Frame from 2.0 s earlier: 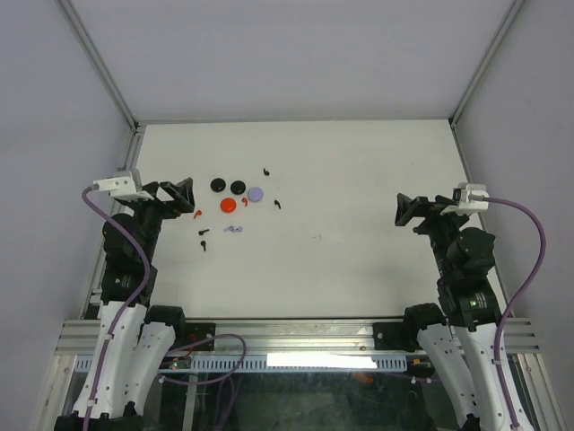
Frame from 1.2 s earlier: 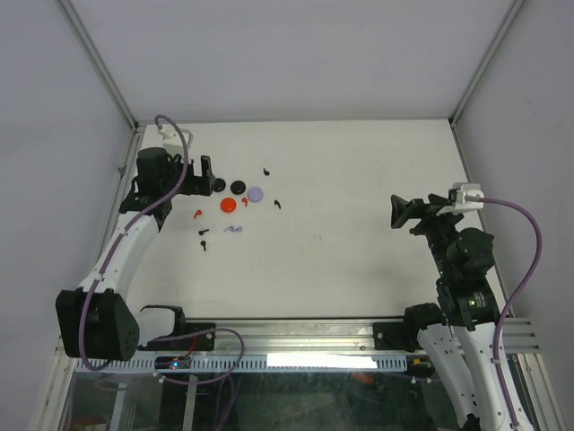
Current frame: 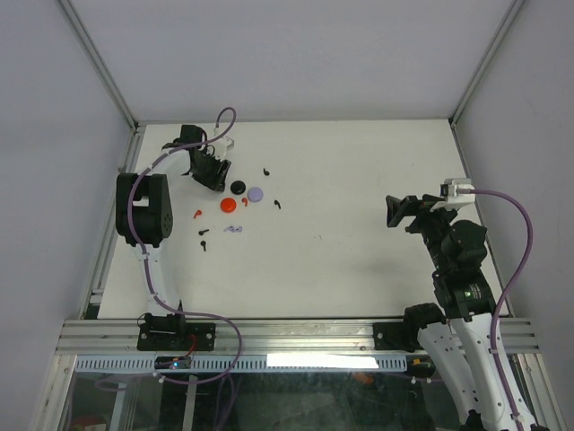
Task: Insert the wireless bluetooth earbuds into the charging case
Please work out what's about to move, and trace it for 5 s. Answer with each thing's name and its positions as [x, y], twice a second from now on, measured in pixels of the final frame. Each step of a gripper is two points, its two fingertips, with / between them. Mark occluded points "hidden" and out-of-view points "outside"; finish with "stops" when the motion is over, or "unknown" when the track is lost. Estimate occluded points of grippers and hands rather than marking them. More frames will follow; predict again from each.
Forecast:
black round charging case: [218, 185] [219, 183] [251, 175] [277, 182] [292, 191] [296, 196] [300, 201] [303, 207] [301, 215] [302, 224] [299, 229]
robot's left gripper: [213, 184]/[223, 190] [213, 184]/[225, 188] [243, 177]/[256, 179] [269, 181]/[282, 184] [287, 190]/[301, 195] [295, 193]/[309, 201] [294, 195]/[311, 206] [286, 203]/[302, 223] [290, 208]/[296, 222] [296, 222]/[297, 228] [298, 227]/[298, 235]
robot's right gripper: [388, 197]/[422, 195] [381, 196]/[414, 194] [358, 199]/[386, 195] [329, 195]/[350, 190] [304, 189]/[321, 183] [298, 195]/[309, 191] [301, 199]/[305, 197] [303, 207]/[306, 203] [302, 216]/[303, 211] [301, 225]/[301, 219] [297, 230]/[296, 225]

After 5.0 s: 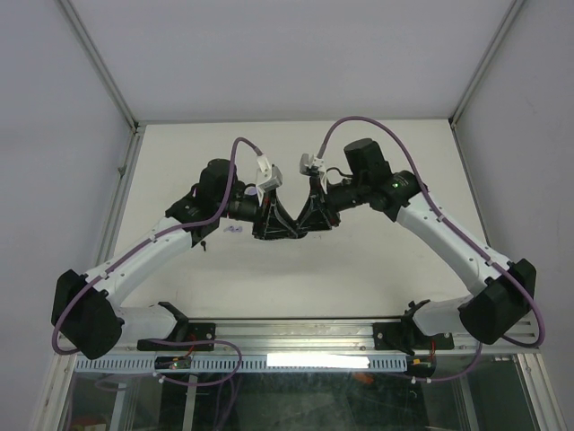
black round charging case: [299, 230] [297, 225] [292, 217] [295, 214] [295, 215] [295, 218] [295, 220] [294, 219] [295, 217] stops
robot's left gripper: [298, 228]/[298, 235] [295, 223]/[296, 229] [291, 215]/[292, 221] [293, 213]/[294, 219] [294, 214]/[295, 221] [294, 216]/[295, 224] [294, 216]/[295, 228] [293, 218]/[293, 224] [293, 213]/[294, 219] [294, 210]/[295, 216] [294, 203]/[297, 220]
robot's right gripper: [296, 230]/[296, 225] [297, 228]/[297, 217] [304, 234]/[307, 214] [298, 227]/[299, 209] [296, 223]/[296, 214] [296, 224]/[296, 217] [296, 226]/[295, 219] [295, 226]/[295, 220] [294, 226]/[293, 214] stops

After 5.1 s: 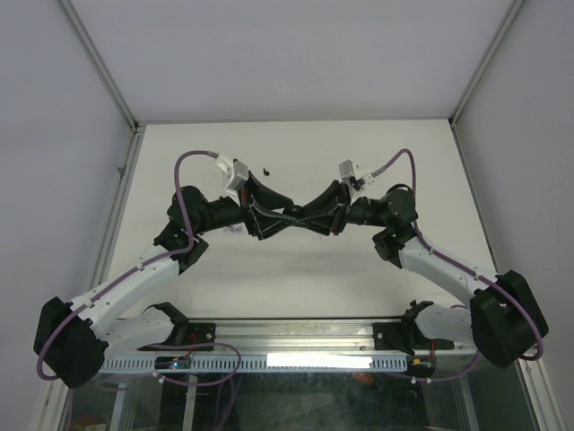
black round charging case: [292, 214] [294, 214] [294, 218] [300, 222] [305, 224] [309, 223] [310, 223] [310, 223] [310, 223] [307, 222] [300, 213]
black earbud: hidden hidden [204, 245] [204, 245] [204, 245] [204, 245] [204, 245] [204, 245] [206, 243] [218, 223] [250, 202]
robot's left gripper: [292, 201]/[297, 217] [291, 197]/[297, 210] [289, 189]/[298, 203] [257, 190]/[279, 196] [209, 222]/[238, 214] [197, 240]/[220, 231] [198, 247]/[215, 242] [200, 244]/[211, 242] [204, 244]/[208, 243] [215, 219]/[219, 218] [248, 193]/[252, 192]
robot's right gripper: [293, 220]/[292, 214] [293, 222]/[293, 216] [294, 226]/[294, 220] [302, 229]/[303, 223] [305, 231]/[307, 226] [309, 231]/[310, 225] [310, 231]/[312, 225] [310, 231]/[312, 225] [310, 231]/[311, 225] [306, 233]/[307, 227] [299, 220]/[301, 214]

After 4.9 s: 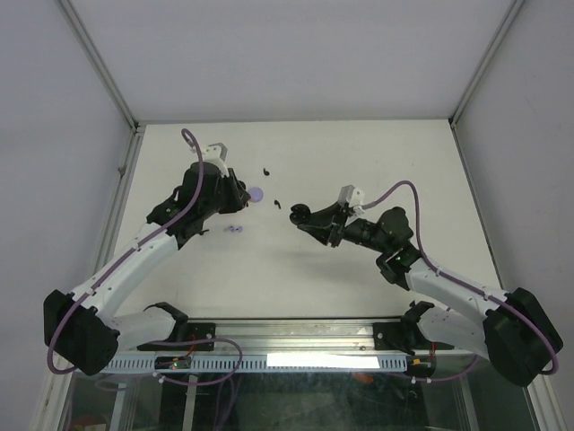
black round charging case: [300, 215] [302, 199] [303, 195] [304, 194] [305, 194] [305, 195] [305, 195] [305, 195] [305, 195] [306, 196] [311, 202]
black earbud: [247, 203] [277, 191] [295, 192] hidden hidden hidden hidden hidden hidden hidden hidden
robot's left gripper: [244, 196]/[248, 196] [273, 183]/[277, 183] [291, 186]/[295, 187] [298, 192]/[302, 193] [296, 187]/[300, 189] [297, 187]/[301, 188] [298, 187]/[303, 188] [299, 189]/[304, 191] [293, 190]/[305, 193] [273, 190]/[294, 194] [223, 202]/[246, 198]
robot's right gripper: [298, 223]/[301, 217] [300, 207]/[303, 201] [300, 203]/[304, 197] [301, 202]/[304, 197] [301, 202]/[305, 197] [301, 203]/[304, 197] [301, 203]/[305, 197] [301, 203]/[305, 198] [301, 204]/[305, 198] [302, 205]/[305, 199] [307, 211]/[311, 206]

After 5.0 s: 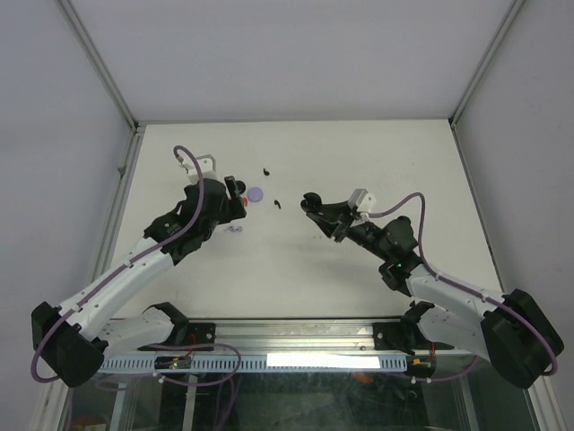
robot's left gripper: [218, 206]/[242, 201] [206, 221]/[229, 215] [206, 226]/[228, 221] [208, 230]/[229, 225] [203, 227]/[225, 222] [202, 222]/[224, 218] [206, 229]/[225, 226] [205, 234]/[225, 231] [191, 232]/[210, 229] [195, 232]/[208, 230] [201, 232]/[207, 231]

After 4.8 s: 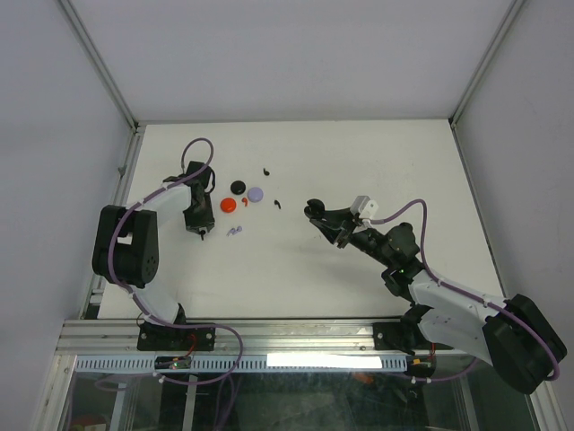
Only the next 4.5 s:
black round charging case: [315, 209] [315, 209] [310, 206] [307, 202] [306, 200] [306, 198] [306, 198] [306, 198] [304, 200] [298, 204]
robot's left gripper: [199, 232]/[208, 231] [204, 227]/[209, 226] [227, 200]/[232, 200] [256, 181]/[260, 181] [296, 185]/[300, 187] [307, 191]/[312, 193] [308, 193]/[313, 195] [305, 192]/[318, 199] [282, 177]/[305, 186] [272, 175]/[291, 185]
robot's right gripper: [311, 217]/[315, 212] [311, 218]/[315, 212] [307, 214]/[311, 208] [304, 210]/[307, 204] [302, 206]/[306, 201] [302, 206]/[306, 201] [303, 205]/[306, 200] [302, 206]/[306, 201] [302, 210]/[306, 204] [295, 212]/[297, 206]

